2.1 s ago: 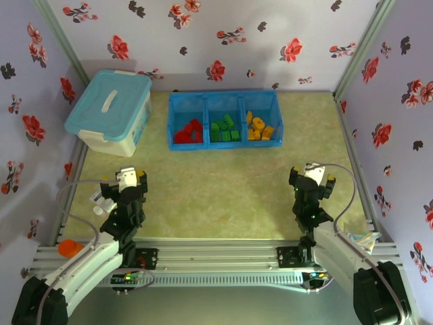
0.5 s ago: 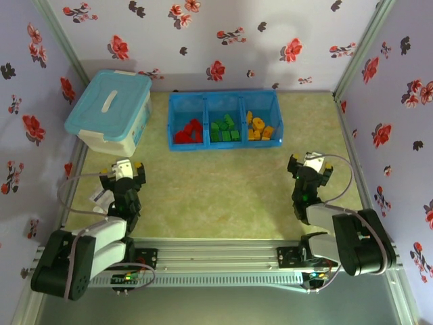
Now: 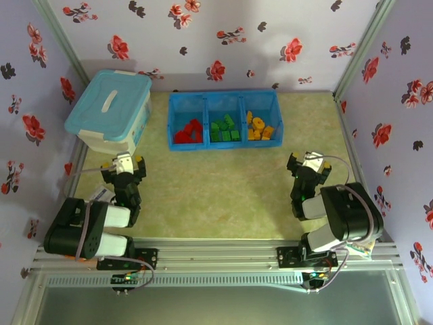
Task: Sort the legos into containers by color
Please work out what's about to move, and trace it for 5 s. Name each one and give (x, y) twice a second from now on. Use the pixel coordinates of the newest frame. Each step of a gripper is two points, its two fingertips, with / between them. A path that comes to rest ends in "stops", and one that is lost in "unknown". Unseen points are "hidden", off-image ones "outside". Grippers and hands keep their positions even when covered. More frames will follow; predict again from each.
robot's left gripper: (109, 162)/(134, 157) (120, 158)/(145, 157) (124, 157)/(148, 158) (121, 151)/(145, 150) (116, 150)/(140, 147) (114, 153)/(138, 149) stops
robot's right gripper: (300, 154)/(324, 162) (297, 153)/(321, 160) (293, 153)/(317, 157) (299, 144)/(322, 151) (298, 147)/(320, 154) stops

